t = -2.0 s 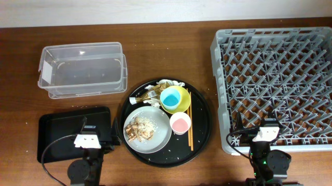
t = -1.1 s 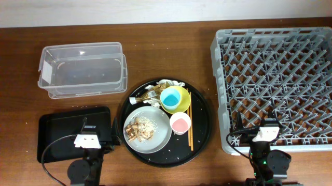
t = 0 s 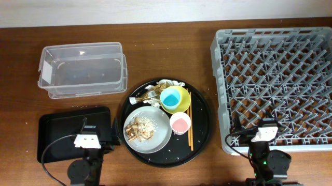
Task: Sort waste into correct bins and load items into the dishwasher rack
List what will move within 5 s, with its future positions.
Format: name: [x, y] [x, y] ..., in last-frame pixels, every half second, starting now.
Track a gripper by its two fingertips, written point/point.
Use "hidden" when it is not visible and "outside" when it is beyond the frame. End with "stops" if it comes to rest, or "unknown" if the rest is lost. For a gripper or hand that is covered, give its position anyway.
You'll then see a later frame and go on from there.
robot's right gripper: [237, 112]/[265, 111] [205, 146]/[221, 119] [215, 142]/[231, 116] [236, 104]/[256, 81] [215, 101]/[215, 76] [227, 64]/[237, 59] [238, 80]/[268, 80] [193, 103]/[206, 98] [164, 128]/[175, 123] [164, 126]/[174, 122] [167, 128]/[176, 125]

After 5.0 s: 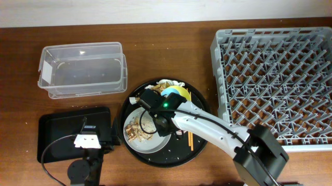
pink cup: [181, 123] [181, 123] [179, 115] [239, 77] [275, 53] [277, 48] [281, 55] [284, 59] [287, 64] [289, 70] [289, 76]
robot's right gripper: [167, 128]/[176, 125] [173, 129]/[173, 129] [171, 115]/[171, 115] [260, 54]/[260, 54] [272, 54]/[272, 54] [280, 43]/[280, 43] [288, 54]/[288, 54] [286, 61]/[286, 61] [287, 65]/[287, 66] [301, 76]/[300, 79] [317, 68]/[318, 71]

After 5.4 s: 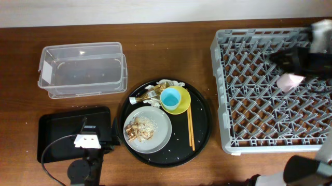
light blue cup: [171, 99] [171, 99] [171, 99] [171, 99] [171, 99] [171, 99] [171, 99] [221, 65] [270, 48] [277, 75] [271, 81]
robot's right gripper: [267, 58]/[274, 60] [182, 80]/[205, 69] [164, 92]/[185, 82] [156, 96]/[164, 91] [159, 97]/[167, 93] [160, 102]/[166, 99] [163, 101]/[163, 101] [190, 54]/[190, 54] [268, 41]/[269, 41] [283, 73]/[283, 73] [274, 82]/[274, 82]

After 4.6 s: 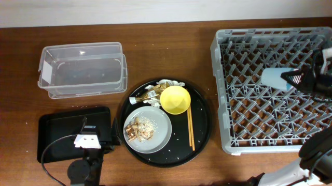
light blue cup: [277, 79] [270, 81] [273, 82] [275, 85] [277, 91] [279, 95] [281, 96] stops
robot's right gripper: [281, 76]/[281, 77] [273, 82]/[273, 82] [282, 86]/[282, 87] [289, 90]/[289, 91] [291, 93]/[291, 94] [296, 94]/[297, 95] [290, 78]/[298, 84] [280, 92]/[280, 92] [271, 64]/[289, 74] [198, 84]/[218, 80] [163, 99]/[174, 95]

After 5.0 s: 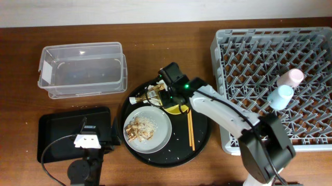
yellow bowl: [175, 100] [175, 100] [175, 100] [174, 97] [174, 97] [176, 94] [178, 91] [222, 76] [298, 61] [314, 74] [309, 82]
robot's right gripper: [163, 99]/[174, 95] [160, 104]/[170, 100] [166, 105]/[176, 101] [158, 99]/[170, 94] [160, 110]/[171, 105] [161, 110]/[168, 105] [167, 108]/[167, 108] [198, 63]/[198, 63] [307, 52]/[307, 52] [322, 71]/[322, 71] [315, 76]/[315, 76]

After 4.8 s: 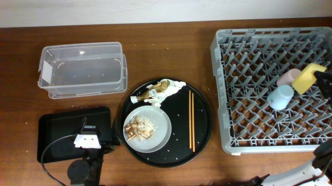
yellow bowl: [309, 79] [309, 87] [311, 93] [314, 99] [316, 105] [317, 107] [316, 109] stops
robot's right gripper: [315, 73]/[315, 73] [313, 80]/[313, 80] [324, 91]/[323, 93] outside [330, 88]/[330, 89] [323, 108]/[323, 108] outside [221, 72]/[238, 74] [201, 95]/[208, 95] [193, 102]/[200, 101] [193, 109]/[199, 109]

